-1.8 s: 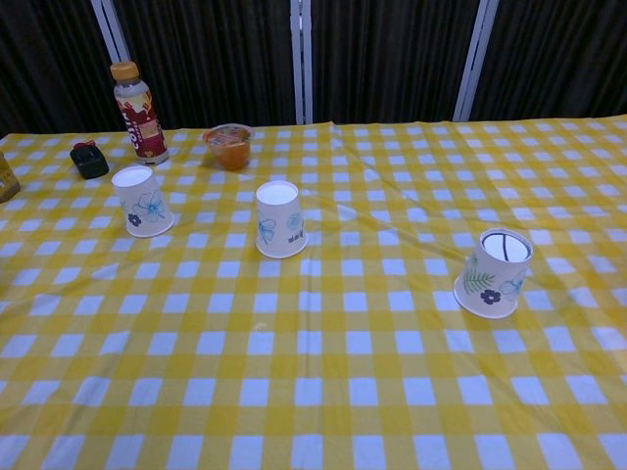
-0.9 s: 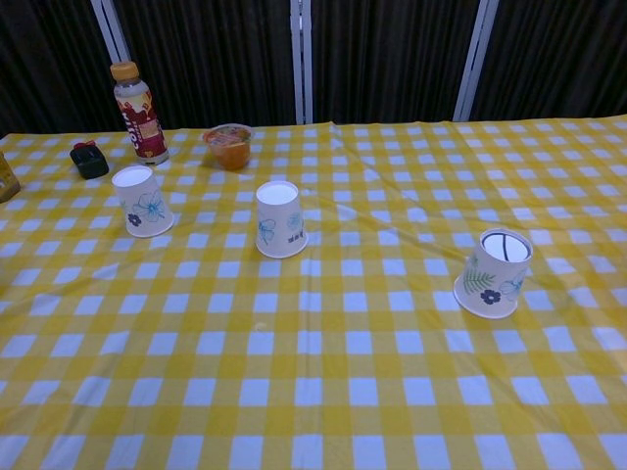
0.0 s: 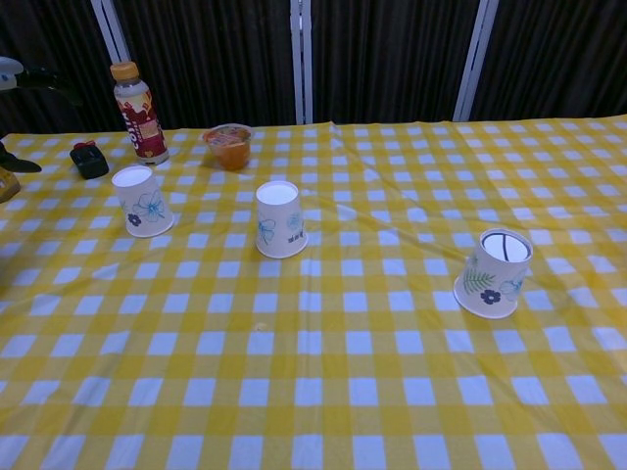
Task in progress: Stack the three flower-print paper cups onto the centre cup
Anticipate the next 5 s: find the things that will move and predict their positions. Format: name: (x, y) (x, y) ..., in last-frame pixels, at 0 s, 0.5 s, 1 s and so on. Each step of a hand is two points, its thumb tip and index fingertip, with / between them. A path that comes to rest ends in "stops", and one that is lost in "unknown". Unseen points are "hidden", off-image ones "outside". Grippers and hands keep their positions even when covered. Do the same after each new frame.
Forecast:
flower-print paper cup: (143, 202) (143, 202) (143, 202) (147, 203) (175, 160) (250, 141) (271, 154) (272, 173) (279, 205) stops
left robot hand: (40, 169)/(80, 104) (81, 186)/(111, 142) (113, 198)/(138, 160) (124, 193)/(146, 165) (149, 151)/(170, 119) (222, 131)/(247, 98) (246, 143)/(271, 110) (248, 163)/(273, 130) (239, 185)/(290, 96) (101, 165)/(140, 45) outside

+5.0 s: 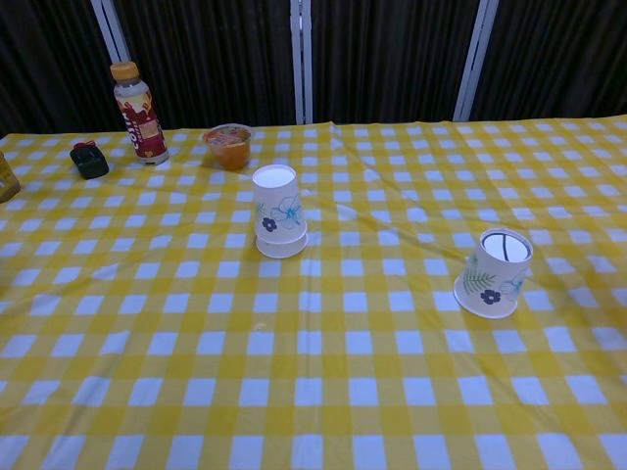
flower-print paper cup with black line: (494, 274) (494, 274) (494, 274) (493, 273) (472, 242) (375, 156) (314, 136) (291, 147) (281, 153) (278, 150) (288, 156)
right robot hand: outside (550, 258)/(502, 180) (535, 273)/(495, 208) (521, 283)/(489, 230) (492, 248)/(474, 198) (394, 162)/(381, 108) (329, 141)/(321, 89) (303, 151)/(298, 103) (292, 157)/(287, 110) (288, 154)/(283, 107) (298, 161)/(291, 113)

